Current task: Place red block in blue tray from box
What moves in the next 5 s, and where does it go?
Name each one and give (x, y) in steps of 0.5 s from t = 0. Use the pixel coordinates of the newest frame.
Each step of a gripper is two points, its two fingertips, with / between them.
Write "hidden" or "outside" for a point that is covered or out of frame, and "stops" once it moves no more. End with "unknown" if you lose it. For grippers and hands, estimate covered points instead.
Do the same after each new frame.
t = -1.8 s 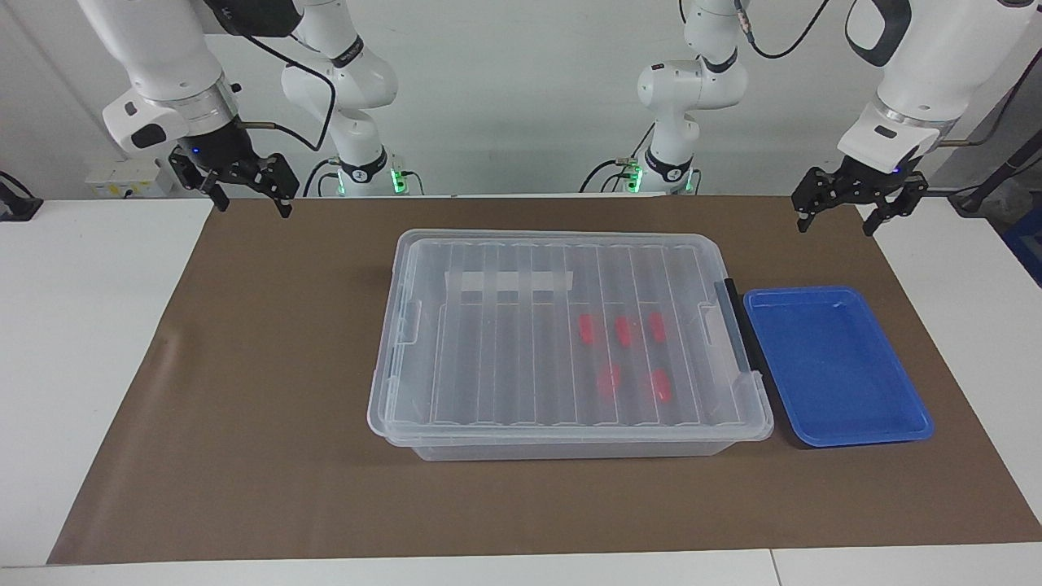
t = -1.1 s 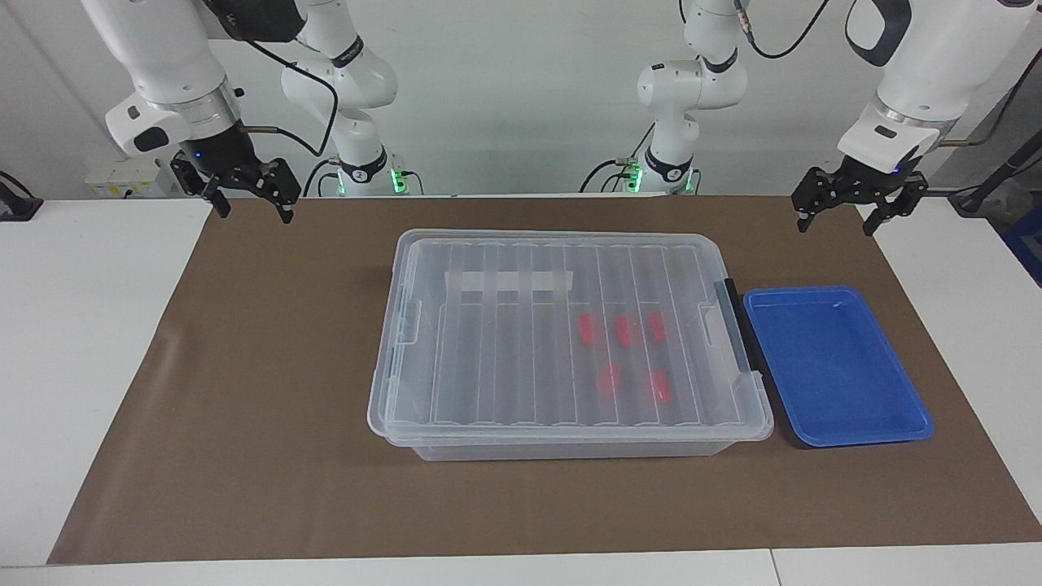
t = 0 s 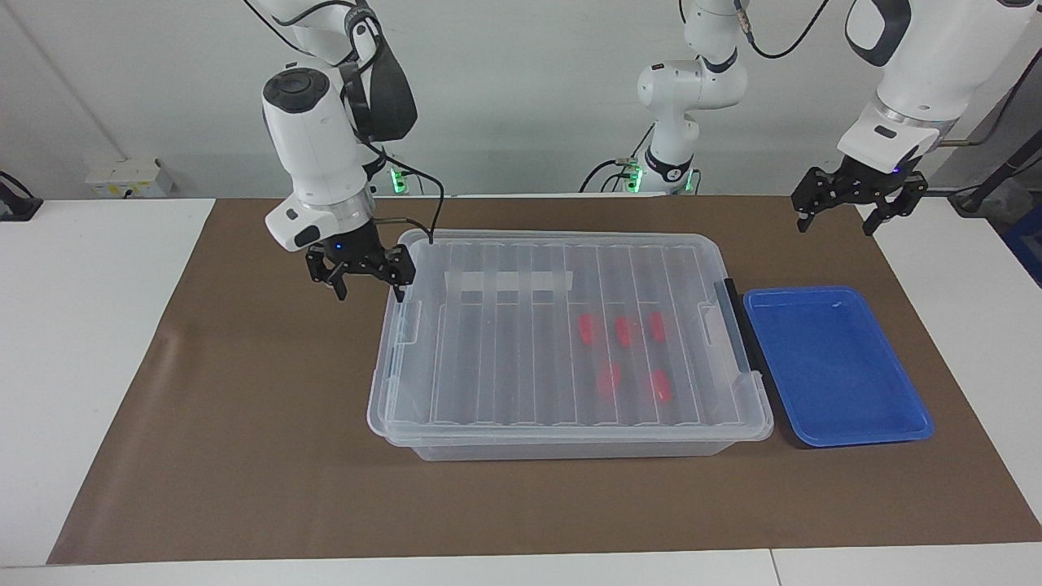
clear plastic lid: (565, 337) (565, 337) (564, 337) (551, 337) (518, 337) (492, 337) (447, 337) (429, 337) stops
robot's left gripper: (807, 227)/(868, 230) (807, 227)/(868, 230) (807, 227)/(867, 230) (807, 227)/(868, 229) (805, 227)/(866, 230) (791, 236)/(847, 231) (741, 261)/(790, 250) (679, 289)/(726, 277) (647, 342)/(690, 327) (636, 376)/(676, 361) (646, 393)/(685, 377)
robot's right gripper: (345, 296)/(398, 298) (353, 312)/(404, 314) (351, 313)/(403, 315) (336, 317)/(388, 317) (297, 324)/(351, 322) (273, 325)/(328, 322) (230, 327)/(286, 320) (208, 327)/(265, 318) (208, 316)/(266, 307) (216, 257)/(276, 256) (218, 219)/(278, 226)

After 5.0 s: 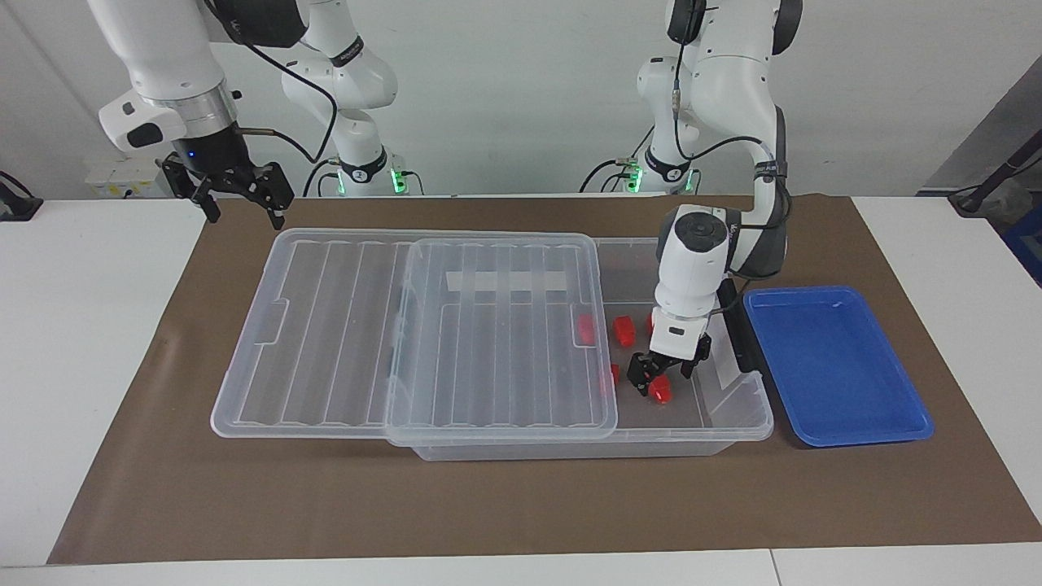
red block: (658, 386) (658, 386) (658, 386) (661, 387) (666, 384) (676, 376) (698, 355) (751, 316) (812, 287) (874, 293) (863, 313)
robot's left gripper: (646, 393)/(685, 377) (642, 396)/(681, 380) (642, 394)/(682, 380) (649, 394)/(674, 385) (654, 393)/(669, 387) (666, 383)/(682, 377) (680, 360)/(696, 354) (728, 312)/(746, 306) (796, 283)/(816, 280) (868, 294)/(888, 294) (853, 312)/(872, 312)

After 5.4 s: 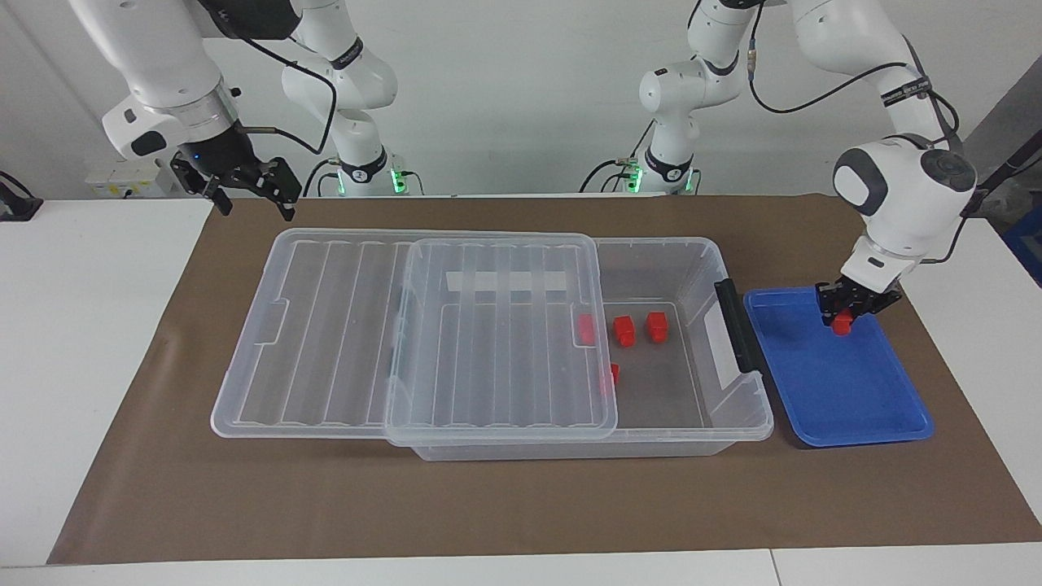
clear plastic lid: (422, 337) (422, 337) (422, 337) (422, 337) (422, 337) (422, 337) (443, 337) (484, 337) (523, 337) (549, 337) (567, 337)
red block: (842, 322) (820, 342) (815, 358) stops
robot's left gripper: (829, 323)/(847, 323) (809, 345)/(825, 345) (805, 363)/(821, 362) (804, 365)/(820, 364) (795, 365)/(825, 364) (803, 356)/(835, 355) (822, 303)/(863, 303) (801, 252)/(854, 257) (760, 249)/(815, 257) (744, 248)/(799, 252) (742, 251)/(795, 256)
robot's right gripper: (230, 210)/(288, 216) (224, 219)/(281, 225) (220, 258)/(239, 261) (202, 299)/(208, 300) (211, 324)/(217, 325) (230, 327)/(231, 327) (260, 330)/(261, 330) (302, 329)/(302, 329) (340, 325)/(340, 324) (366, 320)/(367, 319) (382, 315)/(383, 315)

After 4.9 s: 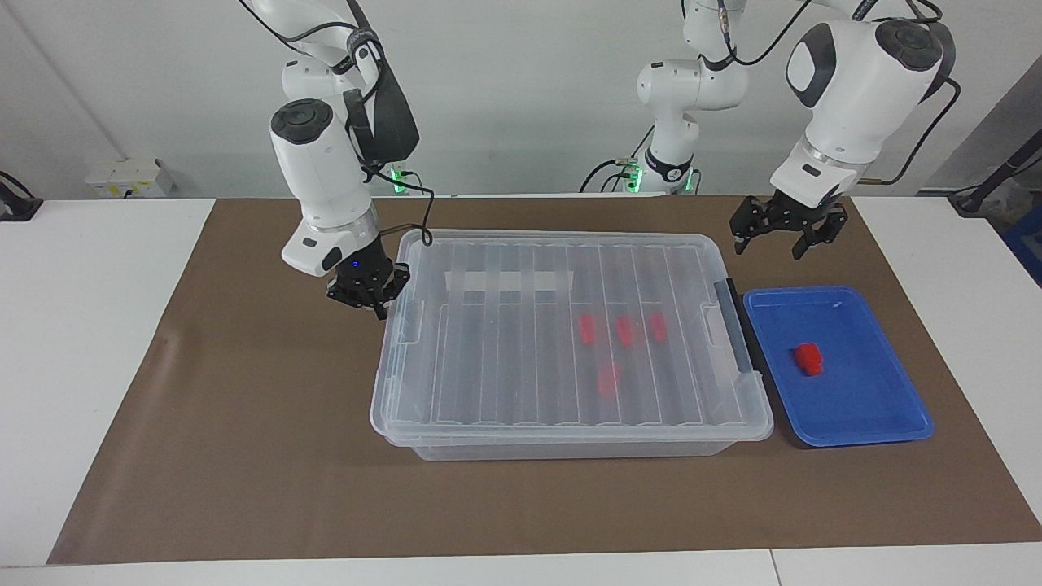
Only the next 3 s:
robot's right gripper: (382, 316)/(382, 315) (381, 313)/(381, 313) (316, 290)/(329, 289) (232, 241)/(286, 242) (214, 210)/(274, 213) (224, 206)/(283, 209) (224, 207)/(284, 210)

